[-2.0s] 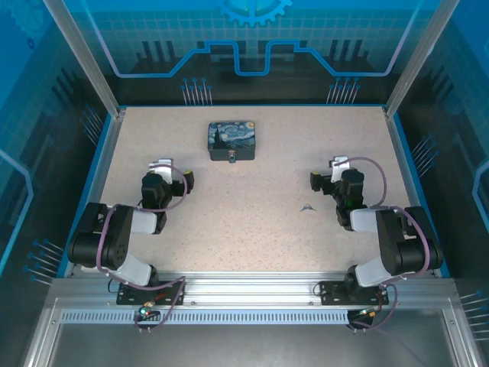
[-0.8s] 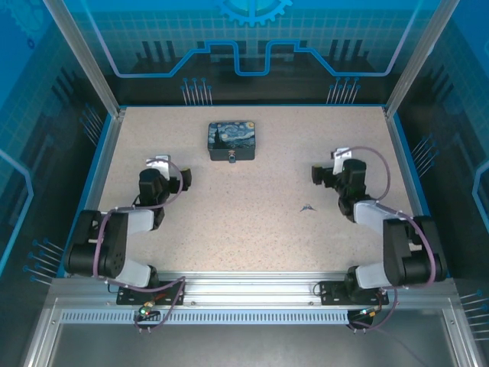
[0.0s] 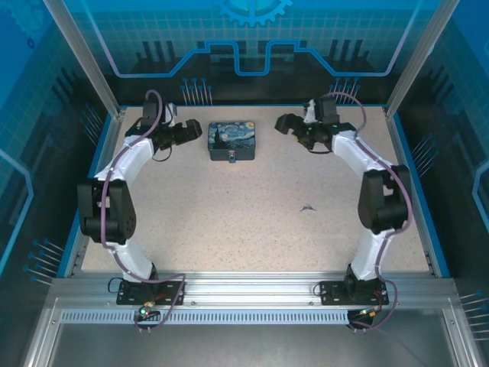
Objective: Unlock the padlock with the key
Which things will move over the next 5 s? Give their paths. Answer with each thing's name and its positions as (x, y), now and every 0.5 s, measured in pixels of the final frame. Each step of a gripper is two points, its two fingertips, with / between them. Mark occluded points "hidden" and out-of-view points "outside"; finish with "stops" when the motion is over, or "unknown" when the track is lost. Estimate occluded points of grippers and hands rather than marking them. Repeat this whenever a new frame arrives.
Starry Night tin box: (231, 141) (231, 141) (231, 141) (242, 157) (253, 174) (257, 181) stops
robot's left gripper: (175, 139)/(197, 131) (197, 143)/(215, 132) (208, 137)/(224, 125) (215, 146)/(232, 134) (228, 173)/(247, 164) (231, 181)/(251, 172) (223, 168)/(242, 159) (212, 194)/(231, 184) (220, 196)/(238, 186) (225, 197)/(243, 187) (226, 198)/(244, 187)
robot's right gripper: (277, 128)/(294, 138) (251, 130)/(266, 143) (241, 128)/(253, 140) (248, 140)/(260, 152) (263, 161)/(276, 174) (266, 165)/(284, 179) (284, 166)/(306, 177) (296, 189)/(314, 196) (293, 199)/(310, 205) (294, 208)/(310, 215) (296, 207)/(311, 209)

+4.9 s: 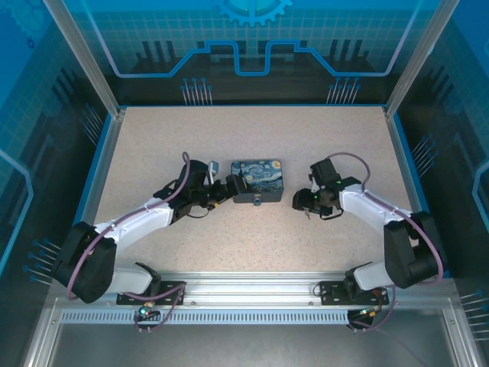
small silver keys on a ring: (307, 213) hidden hidden (306, 212) hidden hidden hidden hidden (289, 231) hidden hidden
robot's right gripper: (297, 205)/(312, 209) (301, 214)/(313, 215) (304, 213)/(312, 213) (306, 212)/(306, 212) (305, 209)/(305, 209) (302, 207)/(302, 207) (290, 218)/(292, 219) (285, 224)/(301, 225) (280, 230)/(292, 227) (286, 234)/(293, 232) (288, 229)/(288, 229)

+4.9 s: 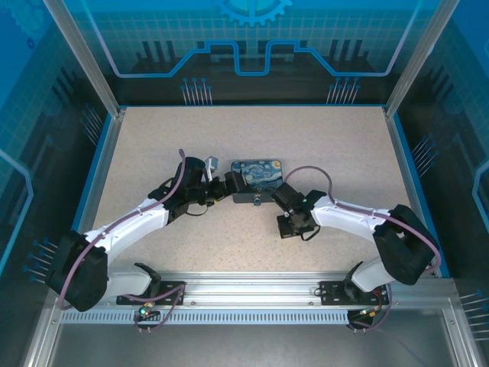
robot's right gripper: (289, 231)/(289, 231) (290, 226)/(290, 226) (282, 228)/(295, 226) (288, 234)/(301, 232) (284, 232)/(297, 231) (284, 235)/(297, 234) (285, 234)/(298, 233) (281, 225)/(293, 224) (280, 222)/(292, 221) (289, 222)/(299, 225) (288, 225)/(297, 228)

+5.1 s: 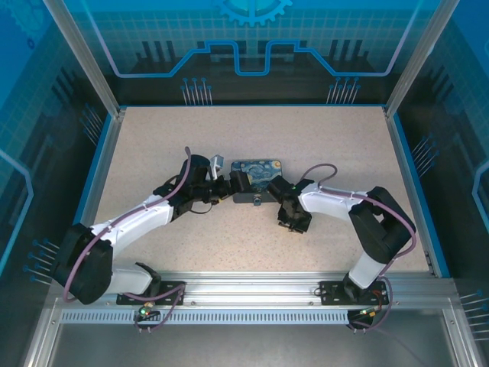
small silver keys on a ring: (293, 229) (290, 229) hidden hidden hidden hidden hidden (285, 241) hidden hidden hidden
robot's right gripper: (288, 225)/(296, 228) (289, 226)/(289, 226) (278, 230)/(285, 229) (276, 233)/(283, 232) (280, 233)/(281, 233) (276, 222)/(276, 222) (281, 232)/(281, 232) (279, 235)/(293, 233) (285, 239)/(295, 237) (290, 233)/(300, 232) (287, 234)/(300, 232)

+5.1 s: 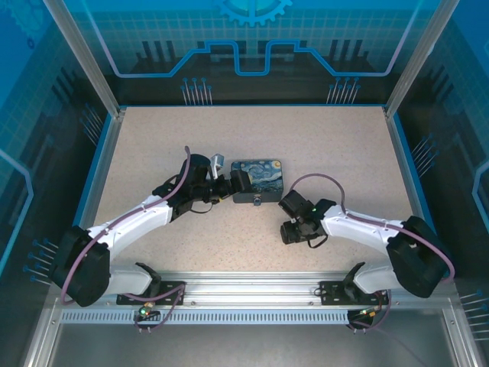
robot's left gripper: (232, 191)/(250, 182) (232, 191)/(250, 182) (232, 191)/(250, 182) (232, 191)/(250, 182) (232, 191)/(250, 182) (232, 191)/(250, 182) (232, 191)/(250, 182) (233, 192)/(250, 182) (233, 192)/(250, 182) (236, 194)/(253, 185) (251, 196)/(258, 190)
robot's right gripper: (288, 236)/(300, 233) (287, 237)/(298, 234) (288, 237)/(296, 235) (289, 238)/(296, 236) (291, 235)/(291, 235) (288, 234)/(288, 234) (285, 240)/(290, 238) (283, 239)/(291, 237) (286, 236)/(286, 236) (279, 228)/(279, 228) (269, 212)/(269, 212)

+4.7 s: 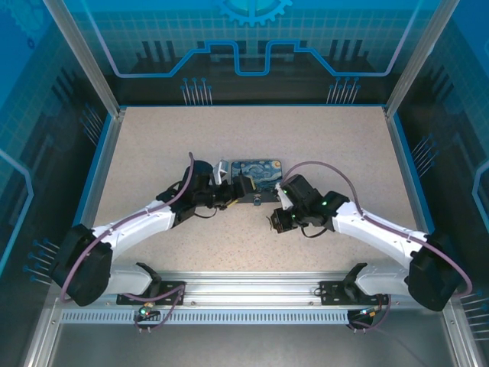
small silver keys on a ring: (270, 222) (266, 211) (261, 199) (260, 198) (260, 198) (261, 194) (264, 186) (264, 173) (264, 160) stops
robot's left gripper: (241, 197)/(254, 188) (256, 194)/(261, 189) (259, 194)/(262, 190) (259, 193)/(262, 190) (261, 191)/(261, 191) (262, 190)/(262, 190) (265, 170)/(265, 170) (261, 152)/(261, 152) stops
robot's right gripper: (274, 222)/(274, 222) (266, 203)/(266, 203) (264, 200)/(264, 200) (264, 200)/(264, 200) (264, 200)/(264, 200) (266, 192)/(279, 195) (269, 167)/(282, 178) (270, 155)/(273, 160) stops

